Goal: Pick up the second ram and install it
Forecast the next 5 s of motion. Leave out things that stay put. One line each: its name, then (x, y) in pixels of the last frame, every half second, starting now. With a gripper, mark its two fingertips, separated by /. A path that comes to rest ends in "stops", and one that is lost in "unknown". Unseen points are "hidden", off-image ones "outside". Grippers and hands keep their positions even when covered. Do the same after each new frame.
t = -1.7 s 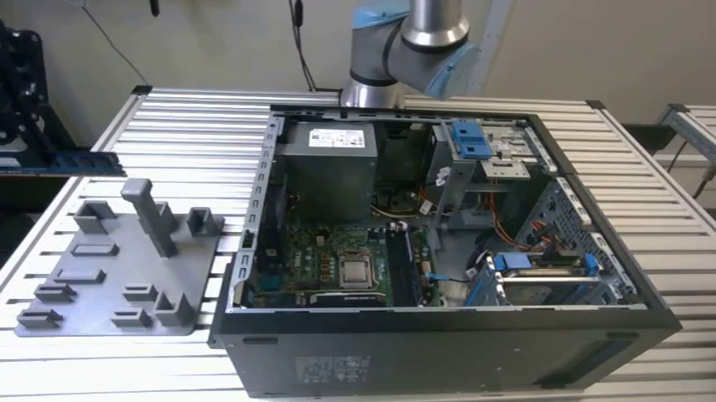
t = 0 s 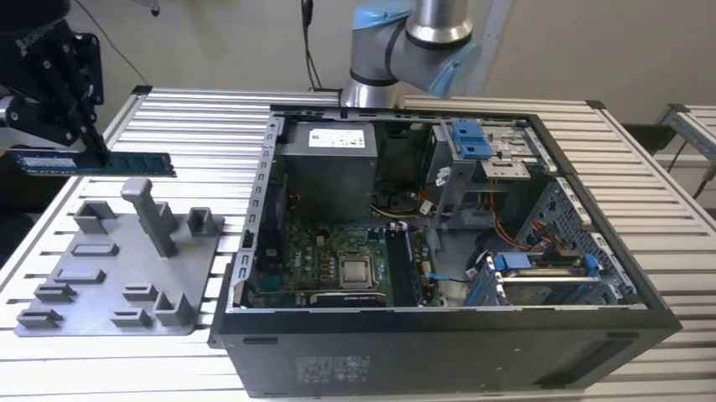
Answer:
RAM stick with white label: (93, 163) (110, 163) (126, 163) (141, 163) (155, 163) (169, 163) (183, 163) (196, 163) (209, 164) (222, 164) (236, 164)
gripper: (94, 167)/(92, 171) (111, 167)/(109, 170) (127, 167)/(125, 170) (142, 167)/(141, 170) (156, 166)/(155, 170) (170, 166)/(169, 169) (183, 166)/(182, 169) (196, 166)/(195, 169) (210, 166)/(209, 169) (223, 165)/(222, 168) (236, 165)/(235, 168)

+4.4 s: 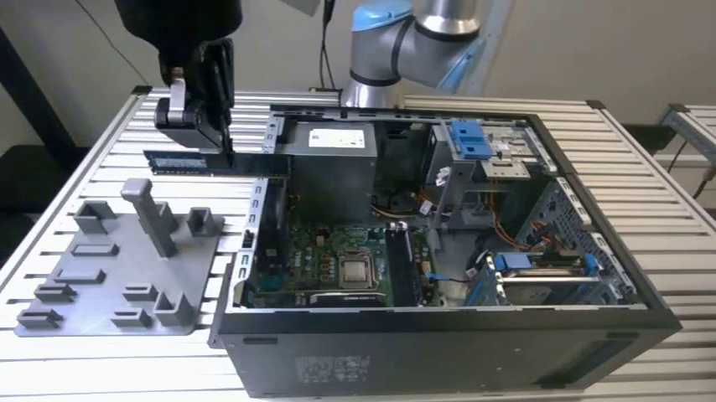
RAM stick with white label: (219, 164) (233, 164) (246, 164) (260, 164) (271, 164) (283, 164) (295, 164) (307, 164) (319, 164) (331, 164) (344, 164)
gripper: (220, 165)/(219, 169) (233, 165)/(233, 168) (246, 165)/(246, 168) (259, 165)/(258, 168) (271, 165)/(271, 168) (283, 164)/(283, 167) (295, 164)/(295, 167) (307, 164)/(307, 167) (318, 164)/(318, 167) (330, 164)/(330, 167) (341, 164)/(341, 167)

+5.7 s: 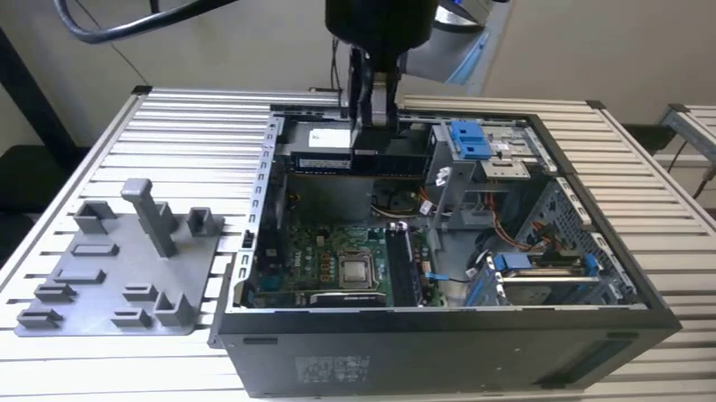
RAM stick with white label: (361, 164) (375, 164) (391, 165) (406, 165) (421, 165) (436, 165) (449, 165) (458, 165) (459, 165) (455, 159) (451, 151)
gripper: (359, 163)/(359, 166) (373, 163)/(373, 166) (388, 163)/(389, 166) (404, 162)/(405, 165) (419, 162)/(420, 165) (434, 162)/(435, 165) (448, 162)/(449, 165) (457, 161)/(458, 164) (457, 161)/(458, 164) (455, 157)/(456, 160) (451, 148)/(452, 151)

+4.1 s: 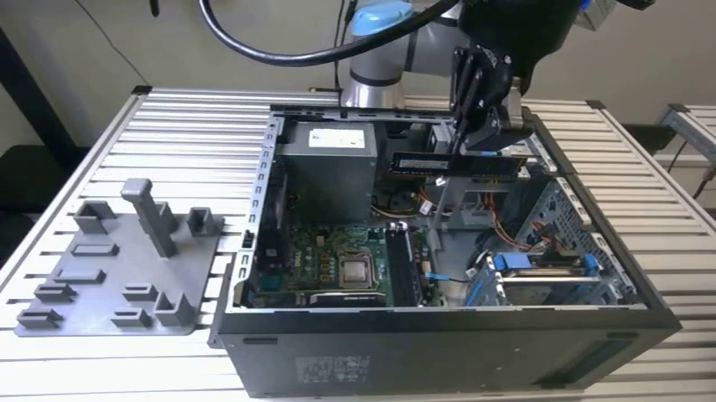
RAM stick with white label: (459, 165) (454, 157) (450, 149) (445, 141) (439, 134) (435, 126) stops
gripper: (457, 161)/(458, 164) (455, 156)/(456, 159) (450, 146)/(451, 149) (444, 136)/(445, 139) (438, 130)/(438, 132) (433, 122)/(434, 124) stops

